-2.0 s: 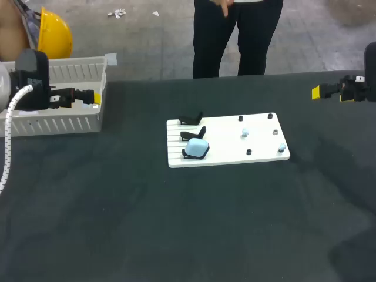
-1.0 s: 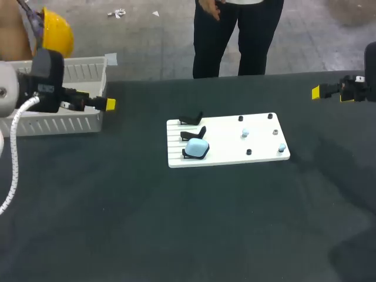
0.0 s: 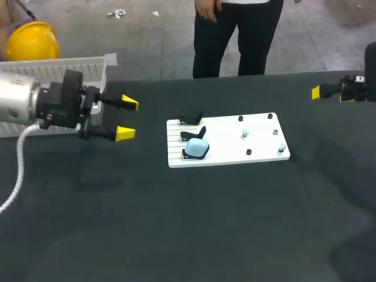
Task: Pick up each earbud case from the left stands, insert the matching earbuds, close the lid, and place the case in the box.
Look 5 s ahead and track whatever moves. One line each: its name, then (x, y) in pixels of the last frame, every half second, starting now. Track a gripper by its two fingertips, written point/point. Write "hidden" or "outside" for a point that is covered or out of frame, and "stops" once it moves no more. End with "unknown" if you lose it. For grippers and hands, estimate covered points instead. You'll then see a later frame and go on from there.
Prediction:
light blue earbud case: (197, 147) (197, 147) (197, 147) (197, 147) (197, 147) (197, 147) (197, 147) (197, 147) (197, 147) (198, 144) (205, 129)
robot's left gripper: (137, 106)/(134, 131) (165, 119)/(165, 145) (173, 126)/(176, 152) (173, 126)/(176, 152) (178, 131)/(184, 157) (186, 132)/(192, 157) (192, 139)/(196, 157) (196, 143)/(199, 156) (197, 144)/(200, 155) (198, 147)/(200, 154) (198, 135)/(199, 142)

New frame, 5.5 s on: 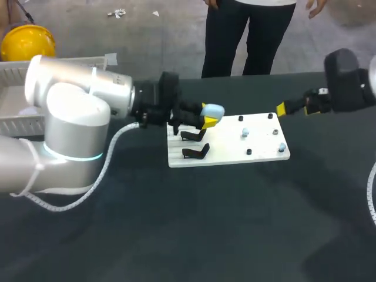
light blue earbud case: (212, 113) (232, 112) (243, 111) (241, 112) (230, 110) (218, 106) (215, 106) stops
robot's left gripper: (215, 114)/(216, 121) (240, 112)/(241, 119) (248, 114)/(248, 121) (246, 115)/(246, 122) (234, 111)/(234, 118) (221, 107)/(222, 115) stops
robot's right gripper: (280, 113)/(306, 112) (258, 128)/(284, 124) (250, 122)/(276, 119) (251, 115)/(277, 112) (266, 120)/(293, 116) (281, 138)/(314, 131) (281, 147)/(316, 139) (275, 154)/(305, 141) (273, 154)/(293, 145) (277, 154)/(292, 147) (278, 152)/(290, 147)

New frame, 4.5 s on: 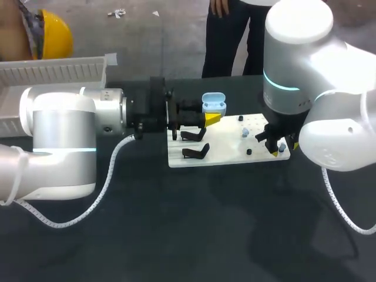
light blue earbud: (282, 147) (282, 147) (283, 147) (281, 135) (273, 114) (271, 109) (265, 106) (252, 102) (232, 94) (219, 97) (218, 99)
robot's right gripper: (277, 154)/(292, 147) (278, 152)/(290, 147) (281, 151)/(287, 149) (280, 139)/(286, 137) (270, 117)/(277, 115) (269, 112)/(276, 110) (259, 106)/(267, 107) (253, 105)/(261, 107) (228, 97)/(235, 99) (216, 99)/(223, 101) (216, 101)/(223, 103)

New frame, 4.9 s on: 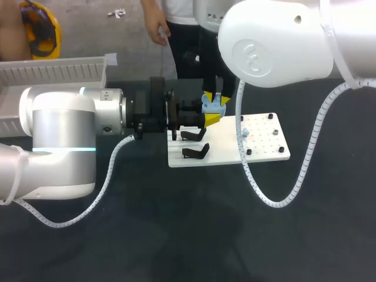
robot's right gripper: (215, 101)/(223, 103) (217, 101)/(224, 103) (216, 101)/(223, 103) (216, 102)/(223, 104) (216, 106)/(223, 108) (206, 98)/(238, 106) (222, 112)/(266, 119) (230, 99)/(272, 111) (249, 92)/(288, 108) (246, 112)/(280, 127) (239, 123)/(271, 138)

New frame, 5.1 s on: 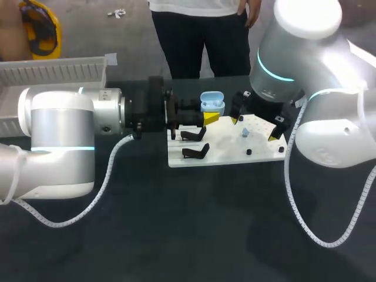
light blue earbud: (245, 133) (245, 133) (245, 133) (245, 133) (245, 133) (245, 132) (244, 129) (253, 124) (254, 122) (248, 119) (232, 108)
robot's right gripper: (238, 124)/(270, 139) (234, 129)/(266, 143) (239, 130)/(259, 139) (239, 131)/(253, 137) (241, 132)/(251, 136) (243, 133)/(248, 136) (242, 130)/(247, 133) (250, 124)/(256, 127) (252, 125)/(259, 126) (245, 121)/(253, 120) (228, 111)/(235, 109)

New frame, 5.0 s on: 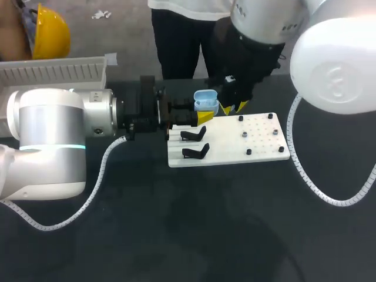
light blue earbud: (232, 108) (231, 106) (219, 95) (210, 95) (203, 95) (204, 97) (204, 98) (204, 100) stops
robot's right gripper: (228, 111)/(235, 109) (227, 109)/(234, 107) (215, 99)/(222, 96) (203, 94)/(210, 91) (198, 96)/(204, 93) (200, 98)/(206, 95) (200, 100)/(206, 96) (199, 101)/(205, 98) (199, 103)/(205, 99) (200, 103)/(205, 99) (196, 104)/(207, 97)

